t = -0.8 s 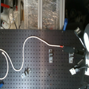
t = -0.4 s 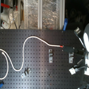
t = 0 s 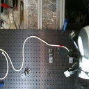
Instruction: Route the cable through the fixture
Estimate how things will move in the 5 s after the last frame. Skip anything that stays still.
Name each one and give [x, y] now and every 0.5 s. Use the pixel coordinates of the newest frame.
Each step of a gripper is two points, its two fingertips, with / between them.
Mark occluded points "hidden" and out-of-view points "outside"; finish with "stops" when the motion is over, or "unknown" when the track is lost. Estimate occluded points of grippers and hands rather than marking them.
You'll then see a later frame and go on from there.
robot gripper: [78, 54]/[78, 56] [73, 54]/[73, 56] [70, 54]/[70, 56] [70, 55]/[70, 57] [71, 55]/[71, 57] [71, 55]/[71, 57] [71, 55]/[71, 57] [71, 55]/[70, 57] [69, 54]/[69, 56] [68, 53]/[68, 55] [66, 52]/[65, 54]

